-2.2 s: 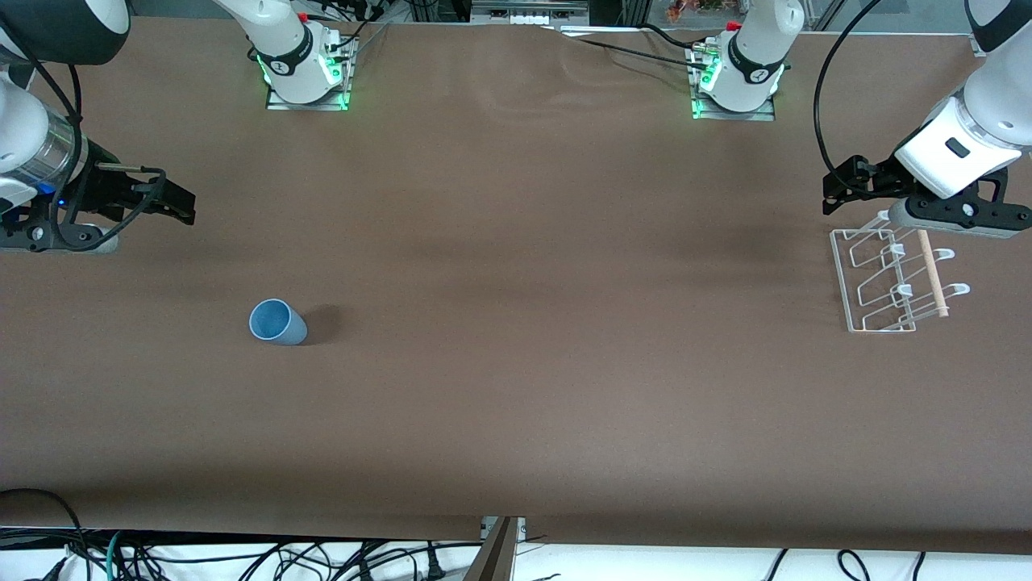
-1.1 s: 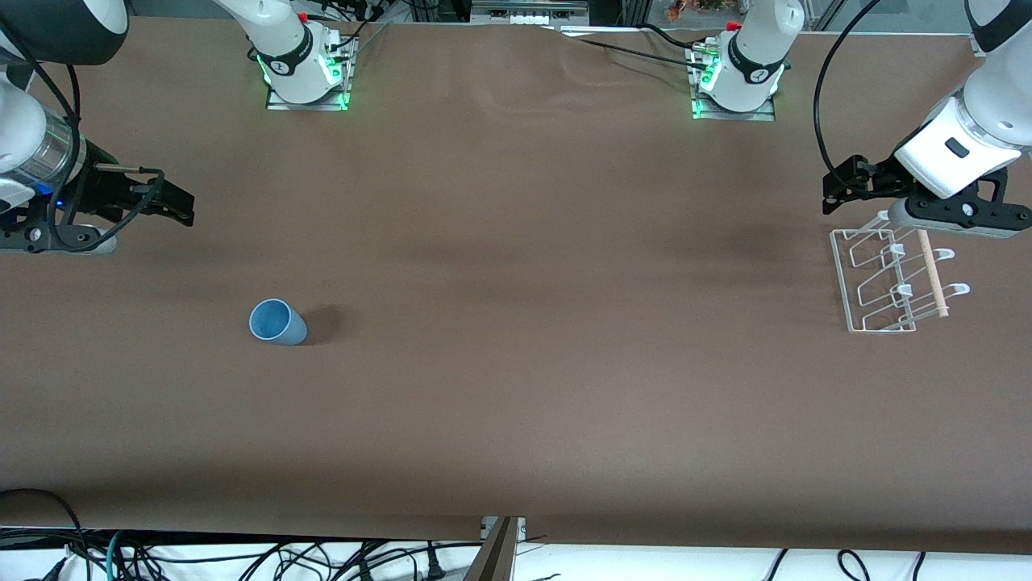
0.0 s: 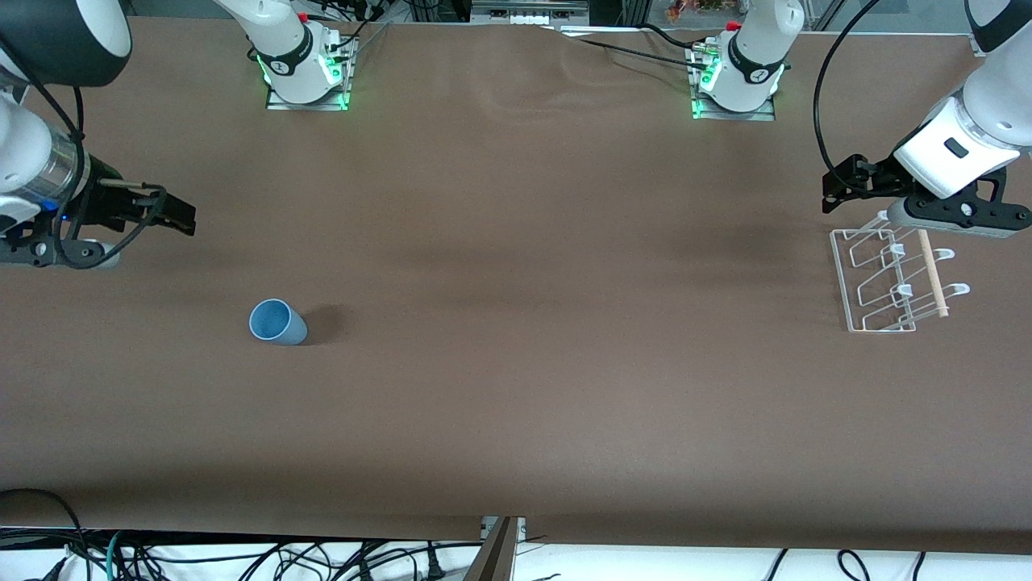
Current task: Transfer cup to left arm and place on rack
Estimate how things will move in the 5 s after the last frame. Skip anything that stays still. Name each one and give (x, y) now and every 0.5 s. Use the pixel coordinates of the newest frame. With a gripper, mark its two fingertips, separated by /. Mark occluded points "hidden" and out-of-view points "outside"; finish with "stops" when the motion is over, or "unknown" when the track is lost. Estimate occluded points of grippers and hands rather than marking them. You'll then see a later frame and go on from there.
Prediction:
blue cup: (277, 323) (277, 323) (277, 323) (277, 323) (277, 323) (278, 322) (281, 323) (298, 331) (345, 337) (400, 326) (437, 314)
robot's right gripper: (125, 226)/(189, 230) (157, 266)/(214, 270) (190, 297)/(243, 300) (216, 318)/(263, 319) (220, 317)/(265, 317) (231, 313)/(270, 314) (261, 315)/(265, 315) (272, 331)/(275, 331) (326, 337)/(328, 337) (383, 327)/(385, 327) (423, 308)/(425, 309)

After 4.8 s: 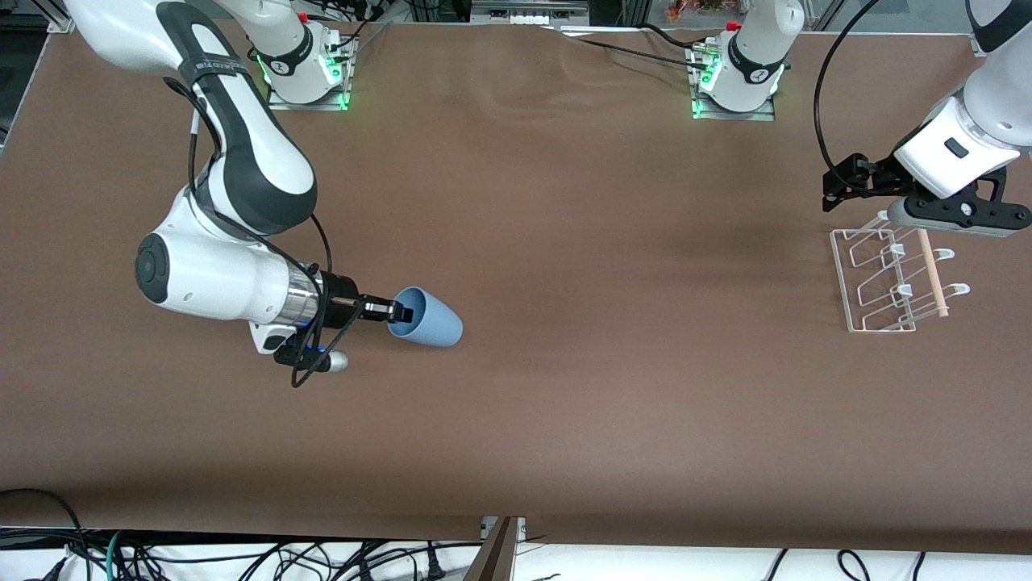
blue cup: (426, 318) (450, 309) (479, 303) (516, 296) (535, 288) (544, 282) (554, 276) (553, 275) (550, 273) (593, 275) (651, 277)
robot's left gripper: (827, 206)/(890, 214) (802, 199)/(861, 210) (721, 205)/(771, 227) (656, 236)/(697, 277) (599, 246)/(624, 300) (581, 247)/(589, 306) (563, 259)/(569, 314) (560, 268)/(565, 309) (557, 265)/(561, 305) (589, 258)/(592, 296) (639, 261)/(642, 299)
robot's right gripper: (406, 315)/(409, 316) (433, 305)/(434, 305) (462, 299)/(464, 300) (499, 290)/(501, 291) (519, 280)/(521, 281) (537, 269)/(539, 270) (541, 267)/(543, 268) (543, 265)/(545, 267) (519, 271)/(537, 283) (451, 280)/(480, 303) (350, 304)/(389, 315)

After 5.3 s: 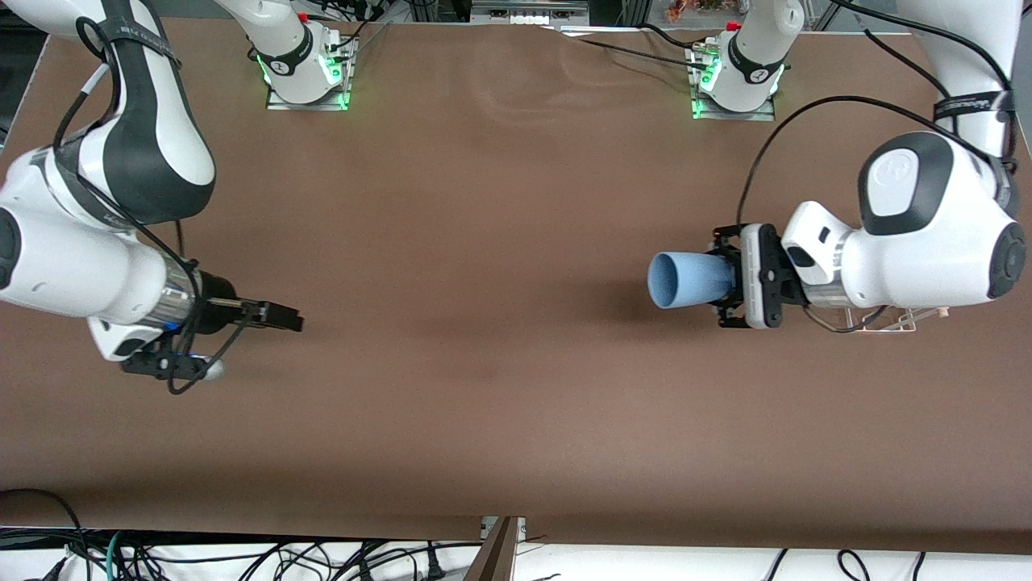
blue cup: (690, 279) (783, 282) (853, 280) hidden hidden hidden (935, 271) hidden hidden hidden hidden
robot's left gripper: (695, 260)/(698, 296) (807, 263)/(813, 297) (881, 256)/(889, 288) (948, 237)/(964, 269) (944, 236)/(966, 265) (945, 249)/(965, 278) (941, 251)/(960, 279) (947, 254)/(966, 282) (944, 258)/(961, 286) (939, 256)/(963, 297) (941, 251)/(973, 294)
robot's right gripper: (251, 320)/(299, 325) (141, 310)/(201, 308) (124, 253)/(187, 251) (104, 227)/(171, 223) stops

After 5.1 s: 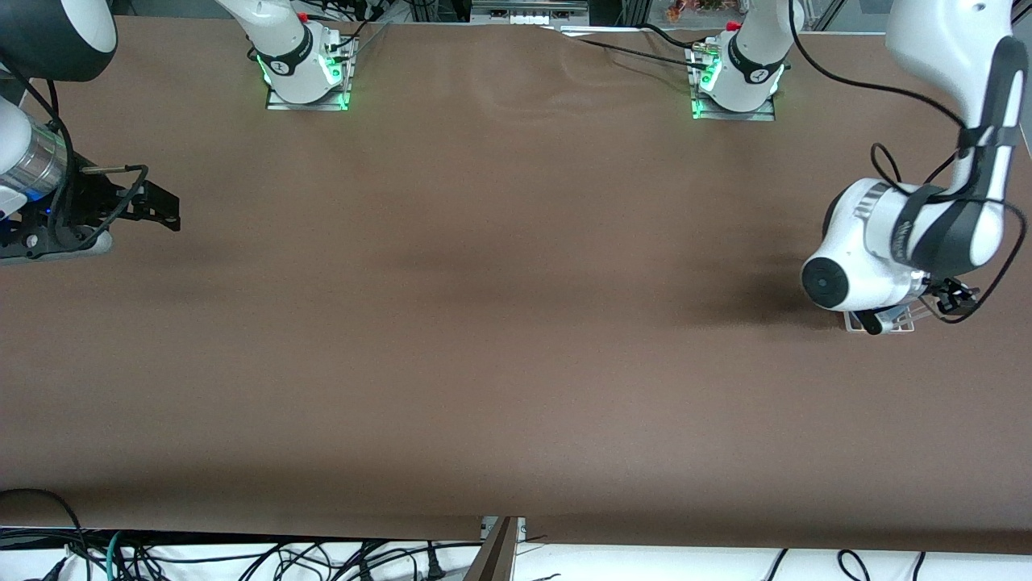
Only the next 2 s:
robot's left gripper: (938, 247)/(973, 289) (895, 228)/(951, 255) (838, 241)/(899, 252) (836, 229)/(898, 231) (834, 217)/(895, 217)

